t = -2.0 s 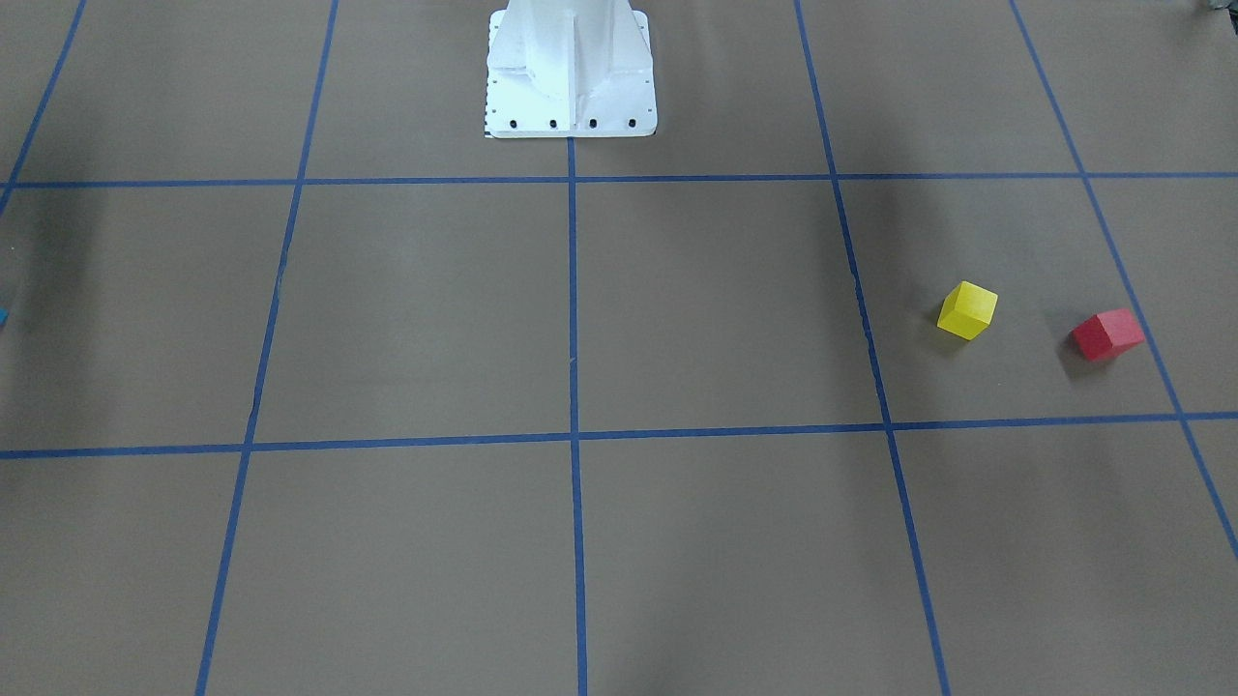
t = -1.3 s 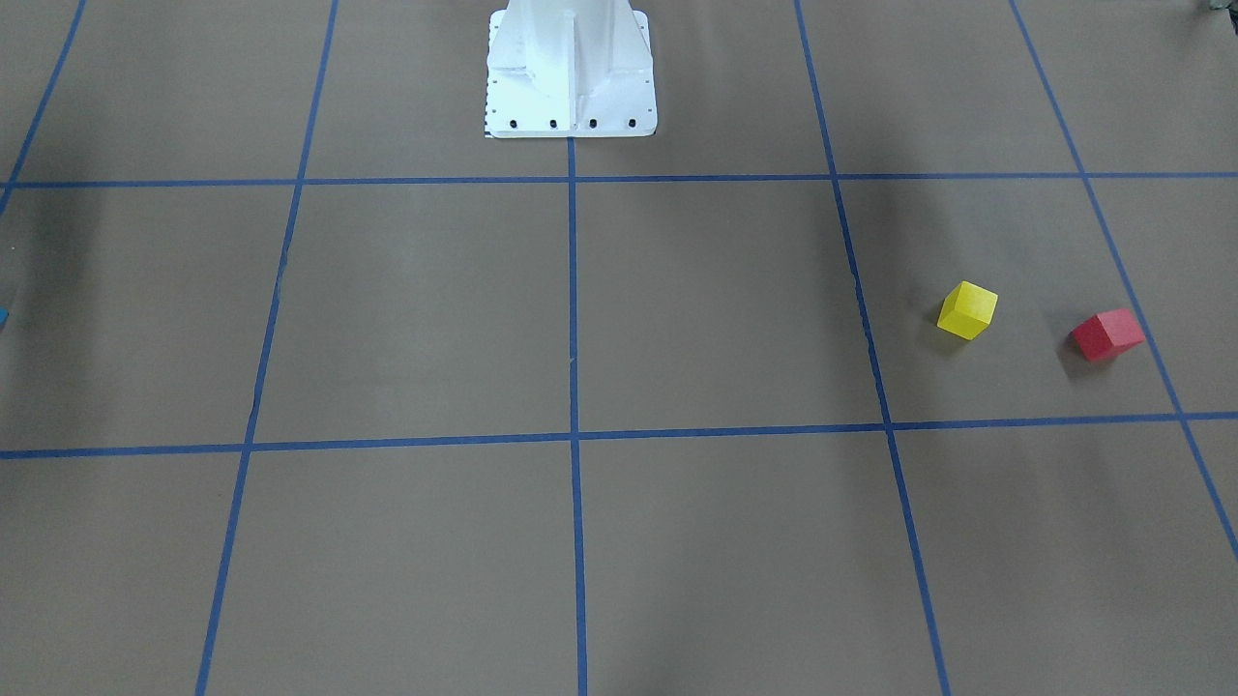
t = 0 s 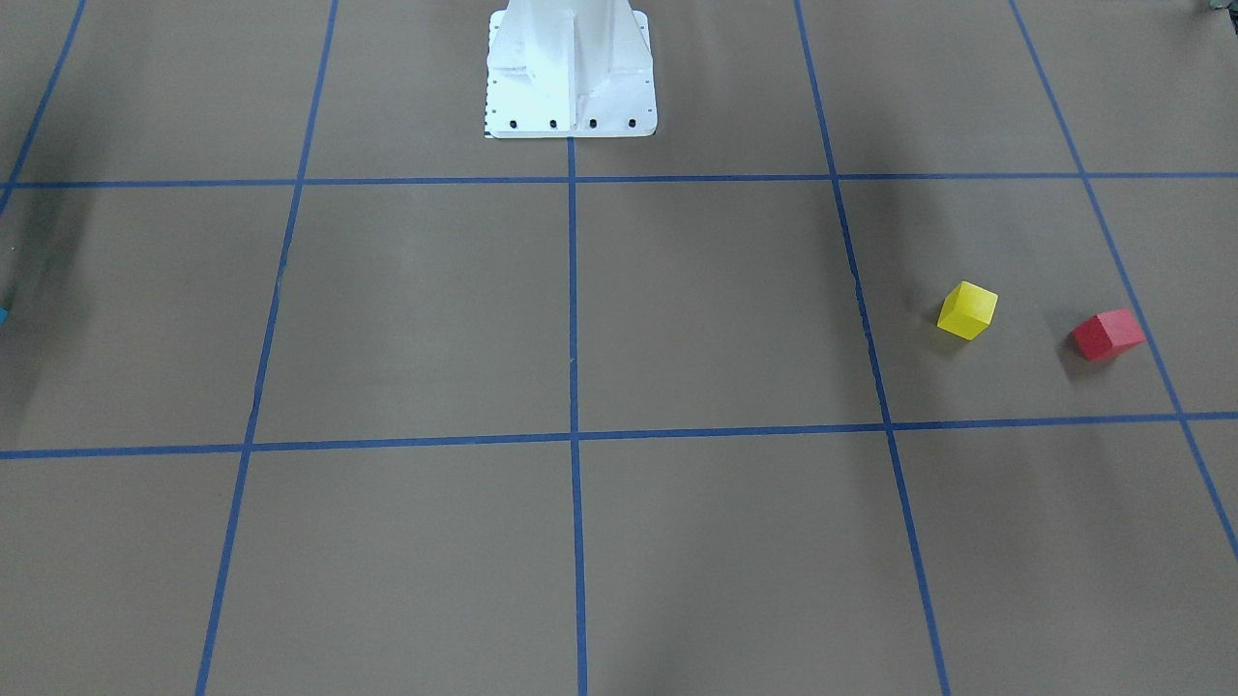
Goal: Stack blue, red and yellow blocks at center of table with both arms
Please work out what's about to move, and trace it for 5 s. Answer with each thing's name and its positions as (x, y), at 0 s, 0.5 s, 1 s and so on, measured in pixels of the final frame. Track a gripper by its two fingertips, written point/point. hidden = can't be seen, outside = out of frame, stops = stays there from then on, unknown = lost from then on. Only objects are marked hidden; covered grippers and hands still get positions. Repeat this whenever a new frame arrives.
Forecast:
blue block: (0, 317) (0, 317) (0, 317) (35, 323) (148, 342) (260, 361) (370, 367) (475, 350) (560, 337) (563, 341) (567, 344)
robot's right gripper: outside outside outside outside outside (159, 374)/(124, 371) (425, 368)/(387, 365) (561, 343)/(522, 344) (583, 350)/(544, 353) stops

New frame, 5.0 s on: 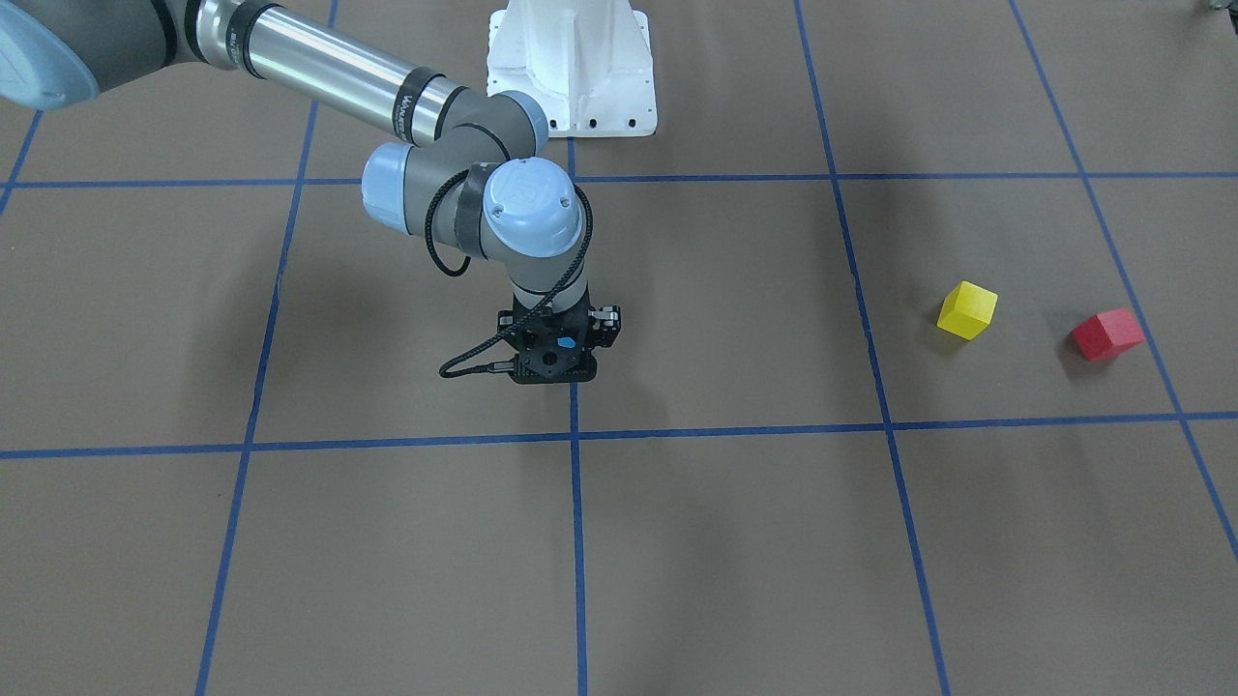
red block: (1107, 334) (1107, 334) (1107, 334) (1107, 334) (1107, 334) (1107, 334) (1107, 334) (1107, 334) (1107, 334) (1097, 334) (1026, 331)
robot's left gripper: outside outside outside outside/(1183, 246) (1194, 266)/(1129, 260) (1186, 274)/(1125, 279) (1161, 306)/(1101, 313) (1146, 320)/(1087, 327) (1146, 326)/(1087, 334) (1133, 336)/(1089, 341) (1081, 325)/(1047, 329)
robot's right gripper: (587, 356)/(549, 358) (591, 355)/(553, 357) (600, 353)/(545, 356) (603, 340)/(532, 347) (489, 305)/(415, 312) (461, 309)/(388, 312) (459, 310)/(386, 313) (460, 311)/(387, 314) (463, 311)/(390, 314) (464, 310)/(392, 313) (425, 315)/(352, 317)

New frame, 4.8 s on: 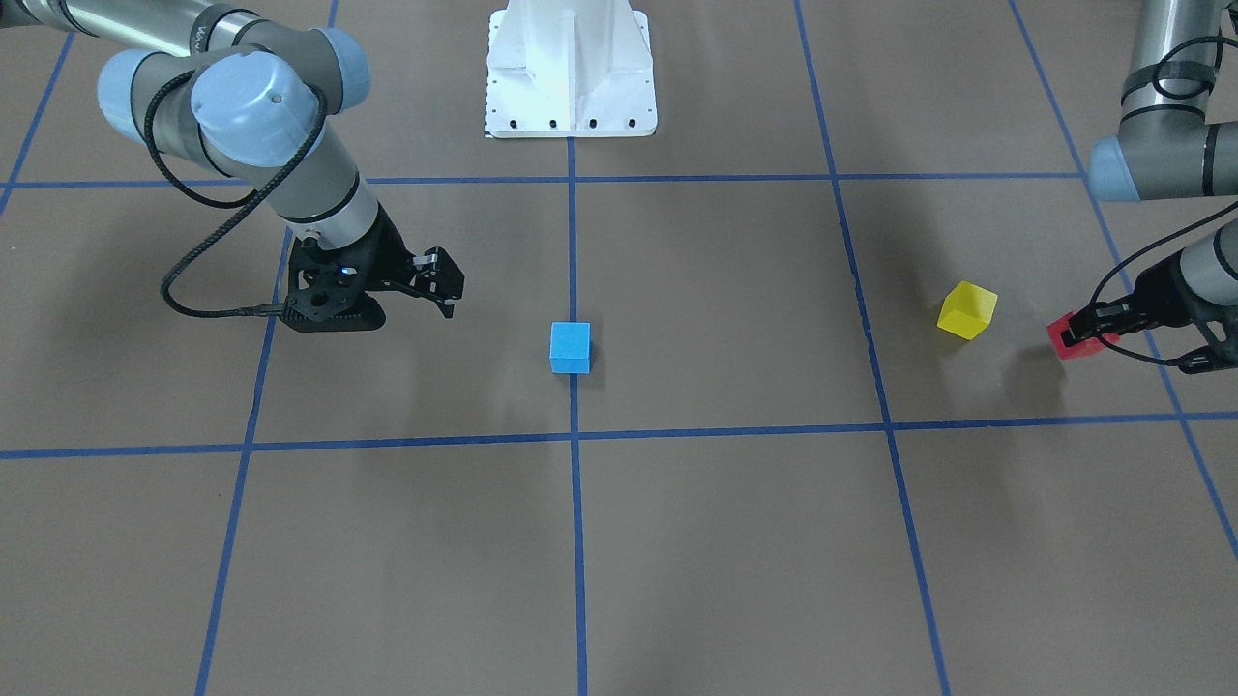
red block: (1081, 334) (908, 323) (734, 311) (609, 307) (589, 318) (569, 329) stops
robot's left gripper: (1101, 336)/(1067, 340) (991, 305)/(951, 309) (747, 287)/(704, 291) (618, 340)/(574, 341) (596, 349)/(554, 348) (590, 341)/(549, 340) stops
robot's right gripper: (450, 313)/(377, 315) (339, 322)/(263, 324) (194, 332)/(113, 338) (161, 338)/(79, 342) stops

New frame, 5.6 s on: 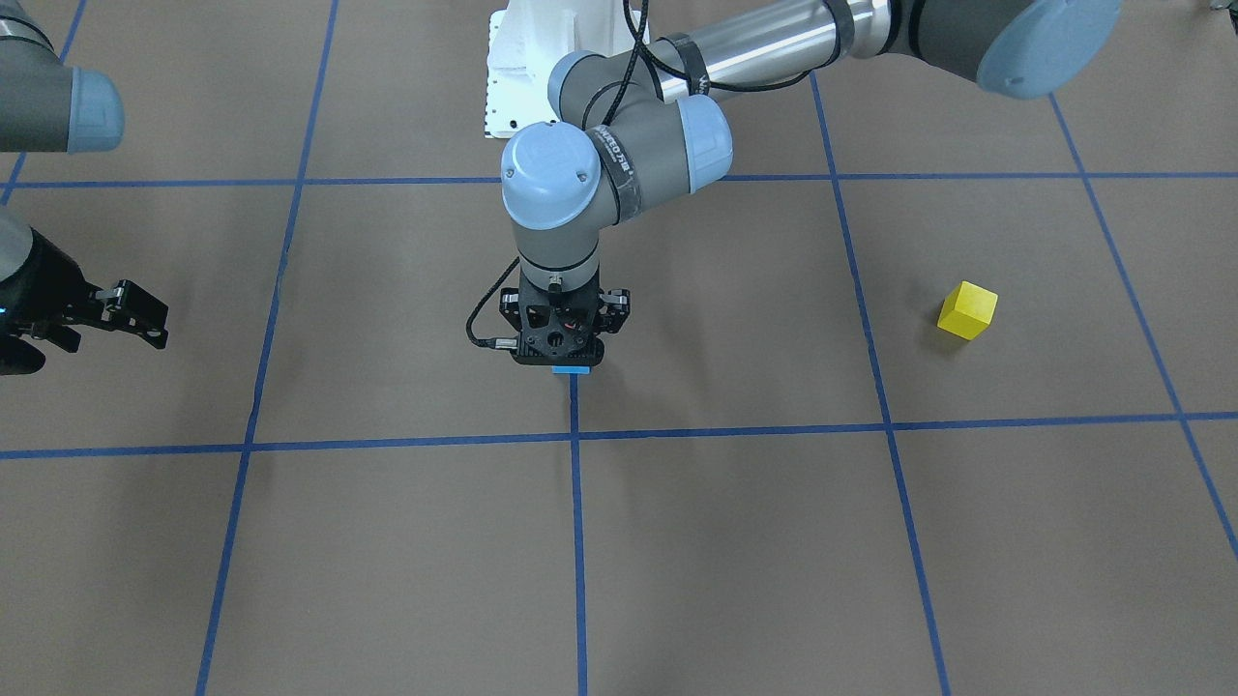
yellow block: (967, 309) (967, 309) (967, 309) (967, 309) (967, 309) (967, 309) (967, 309) (967, 310) (949, 305) (863, 282) (740, 295)
robot's left gripper: (589, 341)/(548, 340) (600, 329)/(529, 326) (702, 255)/(628, 249) (926, 246)/(851, 230) (1016, 294)/(951, 267) (1017, 320)/(954, 295) (1010, 328)/(948, 304) (999, 323)/(938, 300) (979, 318)/(944, 304) (868, 278)/(829, 268) (685, 258)/(640, 252)
robot's right gripper: (162, 342)/(80, 345) (162, 341)/(81, 345) (163, 341)/(81, 345) (163, 341)/(81, 345) (163, 341)/(82, 345) (164, 340)/(82, 345) (165, 340)/(83, 344) (166, 339)/(84, 344) (165, 340)/(83, 344) (156, 341)/(73, 345) (120, 351)/(36, 355)

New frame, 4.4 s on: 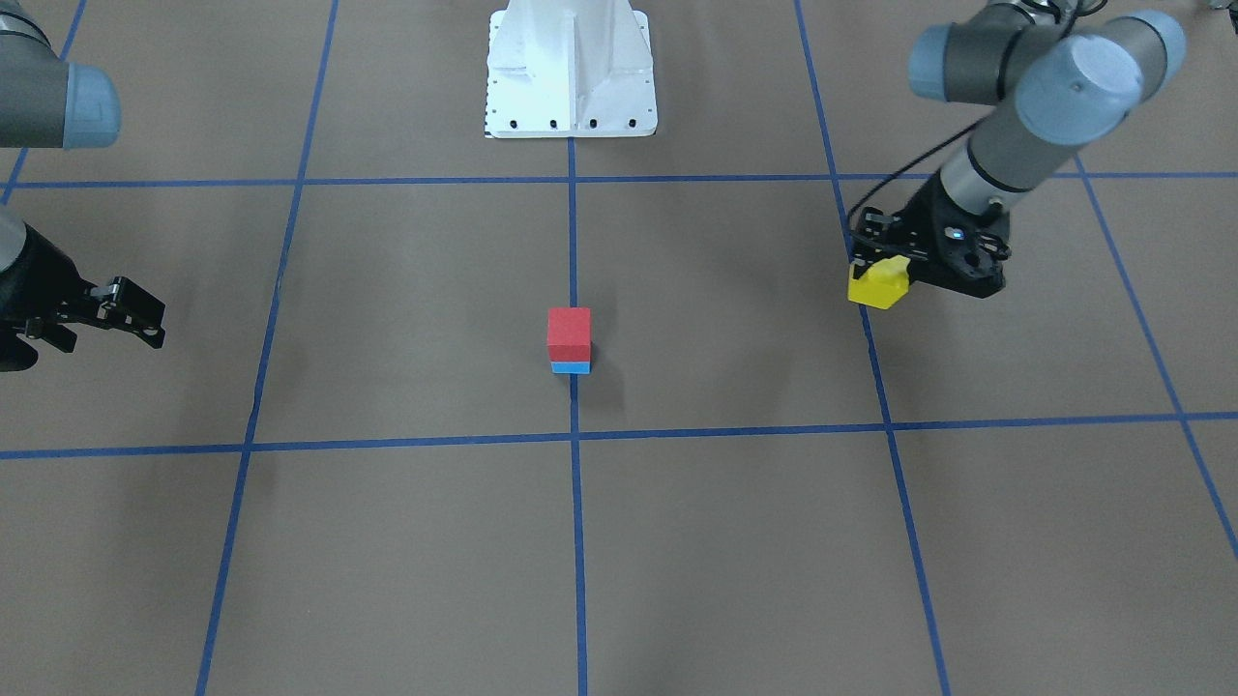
yellow block: (878, 280) (755, 293) (632, 306) (576, 312) stops
robot's left gripper: (897, 286)/(859, 275) (702, 252)/(658, 245) (616, 301)/(570, 300) (591, 314)/(546, 313) (588, 317)/(544, 316) (587, 324)/(544, 322) (590, 324)/(546, 322) (594, 324)/(552, 323) (595, 322)/(548, 321) (602, 310)/(526, 308) (660, 259)/(582, 254)
robot's right gripper: (160, 341)/(78, 345) (124, 350)/(41, 353) (104, 356)/(19, 361) stops

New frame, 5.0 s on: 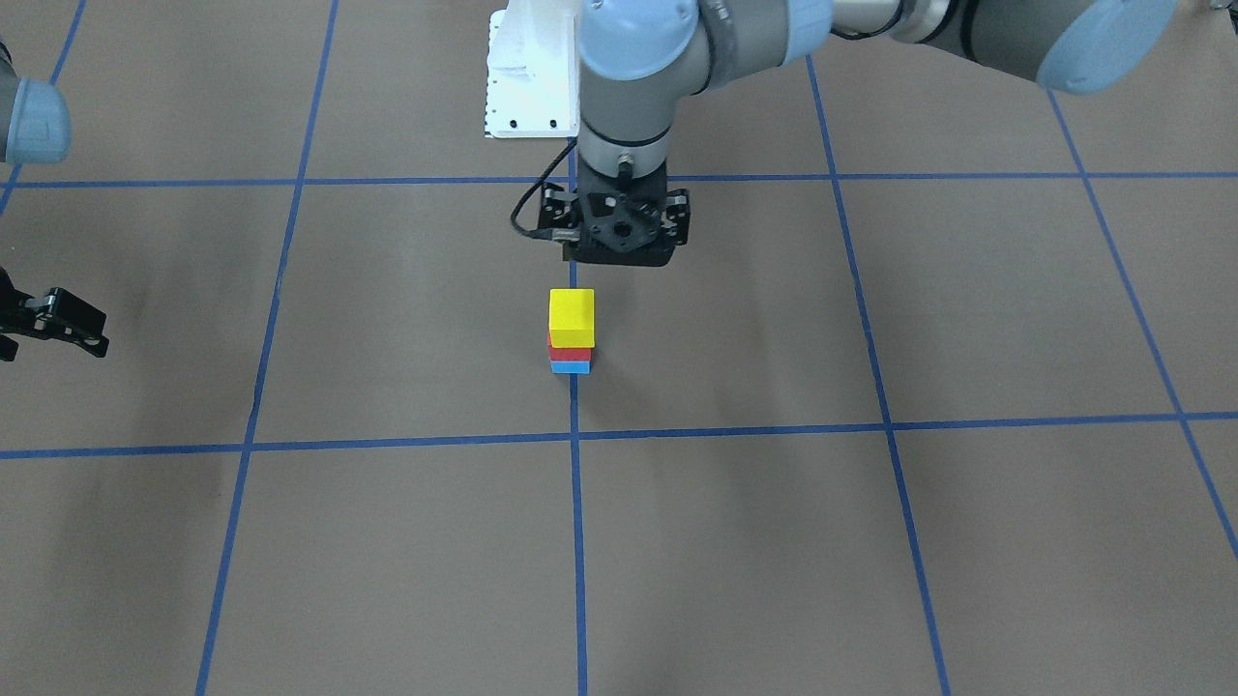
robot's left gripper: (650, 262)/(572, 257) (935, 265)/(855, 247) (1201, 303)/(1120, 279) outside/(1182, 285) outside/(1203, 290) outside/(1207, 287) outside/(1207, 282) stops
robot's right gripper: (102, 350)/(19, 354) (77, 332)/outside (21, 318)/outside outside outside outside outside stops

